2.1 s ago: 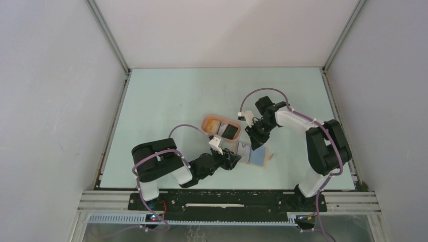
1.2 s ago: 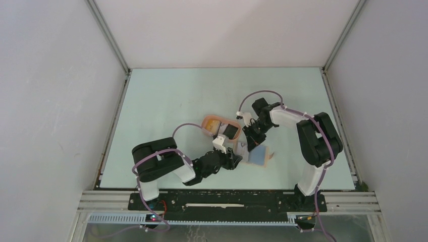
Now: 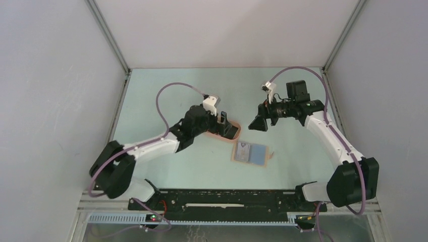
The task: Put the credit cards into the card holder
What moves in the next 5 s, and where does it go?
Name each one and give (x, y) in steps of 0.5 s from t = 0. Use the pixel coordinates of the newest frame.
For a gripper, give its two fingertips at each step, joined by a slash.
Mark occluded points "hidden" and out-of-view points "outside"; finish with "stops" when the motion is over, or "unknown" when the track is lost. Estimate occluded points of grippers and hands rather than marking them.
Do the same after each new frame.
black credit card: (230, 132) (230, 132) (230, 132) (231, 132) (234, 134) (238, 136) stops
pink oval tray: (221, 128) (221, 129) (221, 129) (222, 129) (225, 131) (228, 133) stops
robot's left gripper: (218, 119)/(231, 125) (221, 126)/(233, 129) (224, 128)/(235, 130) (227, 129)/(236, 131) (231, 131)/(238, 131) (235, 131)/(241, 131) (239, 131)/(244, 130) (242, 136)/(247, 136) (238, 138)/(244, 139) stops

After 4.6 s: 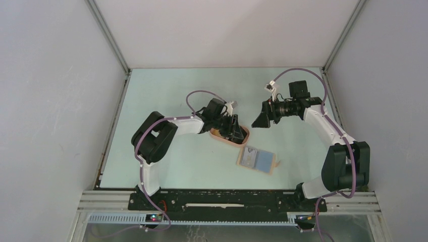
black credit card: (239, 135) (239, 135) (239, 134) (238, 133) (238, 131) (237, 130) (237, 131) (236, 132) (234, 132) (232, 132) (231, 131)
robot's left gripper: (238, 138)/(243, 138) (238, 137)/(242, 137) (239, 134)/(241, 134) (238, 132)/(238, 132) (235, 129)/(235, 129) (234, 130)/(234, 130) (234, 131)/(234, 131) (234, 132)/(234, 132) (233, 131)/(233, 131) (232, 132)/(232, 132) (226, 126)/(226, 126)
robot's right gripper: (253, 125)/(259, 120) (253, 125)/(259, 120) (253, 125)/(259, 120) (253, 125)/(259, 120) (253, 125)/(259, 120) (248, 127)/(251, 125) (238, 126)/(238, 126) (236, 125)/(236, 125) (237, 127)/(237, 127) (238, 129)/(238, 129) (239, 125)/(240, 124)

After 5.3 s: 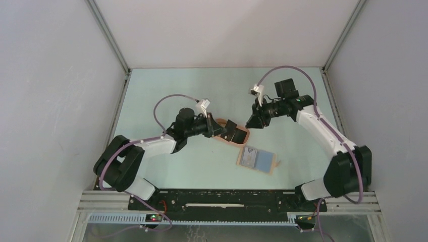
black credit card: (229, 130) (246, 155) (249, 155) (250, 156) (252, 158) stops
robot's left gripper: (227, 131)/(227, 131) (243, 155)/(243, 155) (247, 154)/(247, 154) (249, 156)/(249, 156) stops
robot's right gripper: (246, 127)/(246, 125) (263, 163)/(263, 158) (266, 162)/(266, 156) (267, 162)/(267, 156) (267, 165)/(267, 160) stops

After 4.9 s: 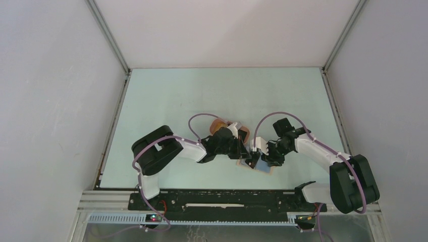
black credit card: (253, 159) (253, 159) (254, 160) (255, 160) (255, 160) (256, 160) (256, 160) (257, 161) (259, 161) (261, 161) (264, 160)
robot's left gripper: (251, 157)/(251, 157) (251, 156)/(251, 156) (252, 157)/(252, 157) (253, 157)/(253, 157) (254, 157)/(254, 157) (255, 160)/(256, 159) (253, 159)/(256, 158) (252, 159)/(256, 159) (255, 162)/(260, 162) (257, 161)/(261, 161) (259, 160)/(263, 161)

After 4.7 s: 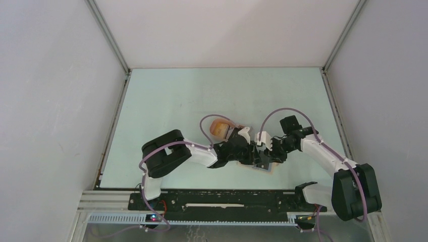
black credit card: (263, 160) (264, 160) (264, 160) (264, 160) (264, 160) (267, 157) (271, 154) (275, 150) stops
tan card holder with blue sleeves: (257, 159) (257, 158) (257, 158) (257, 158) (257, 158) (261, 157) (265, 155) (268, 152) stops
robot's left gripper: (258, 160)/(262, 161) (257, 157)/(262, 158) (241, 145)/(247, 148) (212, 140)/(229, 146) (217, 148)/(231, 155) (220, 149)/(233, 155) (224, 154)/(236, 159) (226, 157)/(237, 162) (228, 158)/(239, 163) stops
robot's right gripper: (269, 161)/(269, 157) (272, 156)/(273, 151) (270, 151)/(274, 139) (273, 152)/(280, 144) (276, 160)/(282, 153) (281, 159)/(281, 159) (287, 148)/(287, 148) (285, 142)/(292, 136) (280, 140)/(289, 135) (280, 147)/(286, 144) (285, 146)/(291, 143)

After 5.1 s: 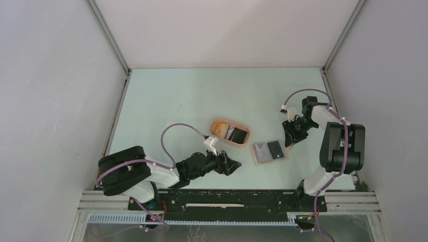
tan card holder with blue sleeves: (270, 152) (270, 151) (272, 149) (272, 148) (270, 149) (268, 151) (267, 151) (267, 151) (264, 154) (261, 154) (259, 155)
robot's left gripper: (231, 158)/(240, 163) (234, 157)/(244, 162) (246, 146)/(256, 160) (247, 143)/(255, 159) (247, 143)/(255, 157) (233, 147)/(241, 159) (230, 150)/(239, 161) (231, 150)/(239, 161) (232, 153)/(240, 164) (235, 154)/(242, 165) (231, 159)/(239, 163)
robot's right gripper: (286, 146)/(290, 144) (290, 145)/(290, 145) (291, 141)/(291, 141) (286, 138)/(286, 138) (283, 137)/(283, 137) (264, 149)/(264, 149) (258, 151)/(261, 144) (269, 142)/(275, 138) (264, 151)/(272, 146) (262, 152)/(265, 150) (257, 155)/(262, 150)

